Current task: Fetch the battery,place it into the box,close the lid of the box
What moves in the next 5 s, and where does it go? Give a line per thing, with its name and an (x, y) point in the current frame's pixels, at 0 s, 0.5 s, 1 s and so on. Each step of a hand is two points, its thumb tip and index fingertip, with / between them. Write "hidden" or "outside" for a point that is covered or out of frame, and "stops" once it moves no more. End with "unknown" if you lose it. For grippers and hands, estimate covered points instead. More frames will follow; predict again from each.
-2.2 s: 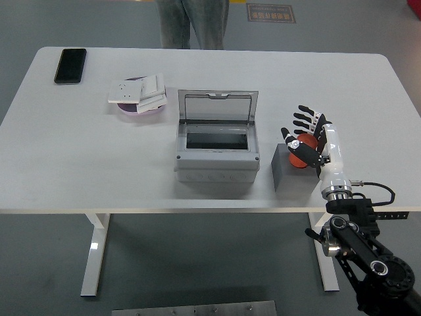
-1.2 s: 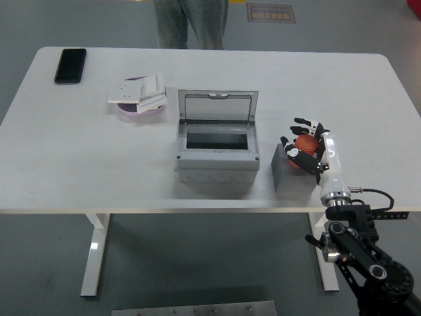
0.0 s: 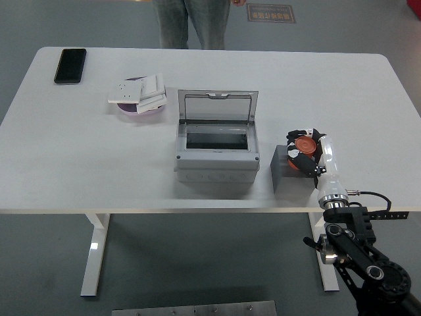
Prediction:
orange cylindrical battery: (302, 153) (303, 151) (308, 138) (301, 121) (292, 113) (295, 114) (309, 121) (311, 131) (309, 138) (310, 142) (311, 147)
black and white robot hand: (289, 143)/(289, 133) (290, 138)/(289, 128) (294, 125)/(293, 115) (280, 116)/(277, 107) (269, 111)/(264, 104) (274, 107)/(269, 100) (293, 106)/(291, 95) (299, 114)/(301, 101) (298, 123)/(299, 109) (299, 127)/(301, 113) (299, 132)/(302, 118)
human hand on the left: outside outside outside (198, 1)/(194, 4) (188, 1)/(186, 7) (169, 9)/(171, 17) (166, 14)/(169, 21) (169, 16)/(171, 23) (165, 21)/(169, 27) (157, 29)/(164, 31) (154, 35)/(161, 35)
human hand on the right: (234, 2)/(237, 5) (228, 7)/(230, 11) (231, 1)/(234, 3) (269, 6)/(273, 9) (280, 24)/(279, 27) (279, 47)/(274, 51) (286, 64)/(277, 66) (287, 73)/(283, 77) (272, 85)/(284, 98) (262, 89)/(283, 108) (260, 89)/(282, 110)

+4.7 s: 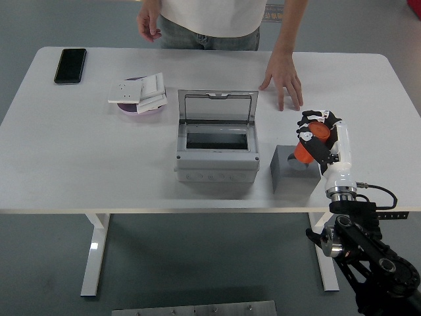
orange cylindrical battery: (312, 142) (310, 149) (305, 149) (305, 150) (306, 149) (305, 151) (303, 152) (301, 152) (299, 150) (299, 144) (300, 145)
black and white robot hand: (301, 128)/(303, 113) (299, 134)/(301, 120) (293, 134)/(296, 120) (293, 135)/(296, 121) (295, 134)/(297, 121) (293, 136)/(295, 122) (289, 139)/(291, 127) (284, 140)/(289, 126) (273, 134)/(296, 109) (274, 122)/(298, 99) (276, 106)/(296, 84)
human hand on the left: (153, 34)/(160, 34) (154, 36)/(161, 36) (155, 35)/(162, 36) (155, 32)/(162, 34) (155, 25)/(162, 27) (156, 16)/(162, 19) stops
human hand on the right: (260, 89)/(282, 110) (260, 89)/(282, 110) (261, 90)/(284, 110) (267, 106)/(290, 118) (272, 133)/(297, 132) (272, 153)/(303, 141) (273, 154)/(304, 143) (272, 153)/(305, 143) (270, 150)/(303, 140) (269, 145)/(303, 135) (269, 145)/(303, 135)

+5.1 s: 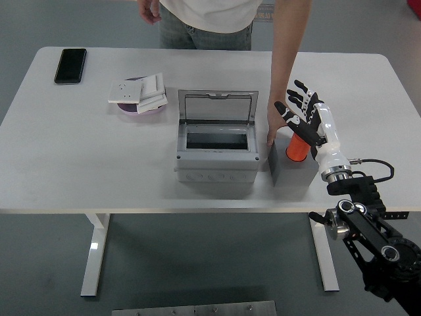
black and white robot hand: (276, 103)/(295, 81) (282, 89)/(288, 76) (286, 84)/(297, 66) (309, 70)/(329, 50) (334, 49)/(362, 25) (361, 26)/(389, 5) (381, 28)/(395, 18) (386, 41)/(385, 38) (383, 44)/(375, 45) (385, 41)/(374, 43) (393, 34)/(382, 38)
human hand on the left: (156, 15)/(160, 18) (158, 16)/(162, 19) (151, 18)/(157, 22) outside outside outside outside outside (72, 24)/(72, 34) (92, 35)/(90, 42) (119, 32)/(122, 37)
human hand on the right: (269, 145)/(303, 136) (267, 144)/(302, 135) (281, 99)/(297, 98) (220, 51)/(228, 55) (164, 25)/(168, 33) (95, 33)/(104, 36) (34, 24)/(47, 21) (31, 6)/(43, 4) (169, 1)/(172, 1) (190, 14)/(193, 16) (220, 49)/(235, 58)

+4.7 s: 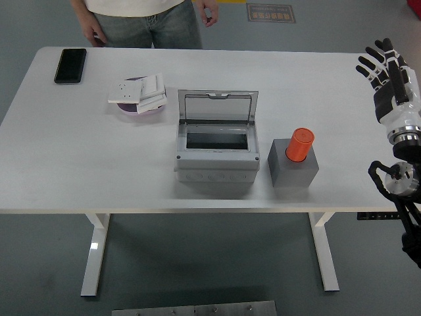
black and white robot hand: (387, 39)/(376, 41) (395, 31)/(384, 35) (398, 27)/(385, 30) (397, 31)/(383, 35) (387, 31)/(374, 35) (379, 35)/(366, 39) (380, 34)/(367, 37) (377, 35)/(368, 34) (350, 48)/(355, 35) (317, 67)/(333, 45) (307, 85)/(324, 66)
human hand on the left: (106, 41)/(103, 47) (129, 30)/(133, 34) (151, 34)/(152, 39) (155, 38)/(155, 44) stops
human hand on the right: (205, 22)/(207, 26) (227, 57)/(245, 70) (234, 55)/(248, 74) stops

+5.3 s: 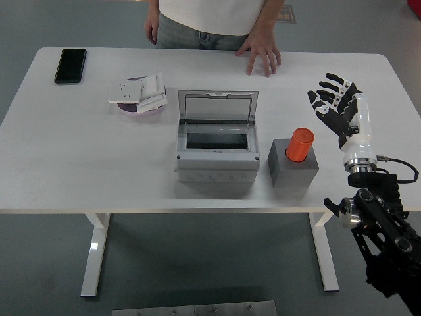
black and white robot hand: (310, 92)/(326, 75) (305, 103)/(318, 93) (294, 115)/(306, 107) (289, 117)/(300, 108) (285, 120)/(299, 107) (284, 123)/(299, 109) (284, 126)/(299, 111) (287, 128)/(298, 114) (292, 131)/(293, 122) (293, 131)/(293, 122) (291, 128)/(291, 122)

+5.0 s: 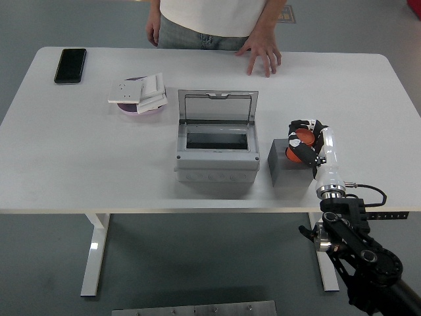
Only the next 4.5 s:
black and white robot hand: (291, 128)/(291, 122) (290, 130)/(290, 124) (289, 131)/(289, 125) (288, 131)/(288, 125) (289, 130)/(289, 125) (289, 130)/(289, 124) (289, 130)/(289, 124) (289, 119)/(289, 113) (287, 115)/(286, 109) (283, 118)/(290, 101)

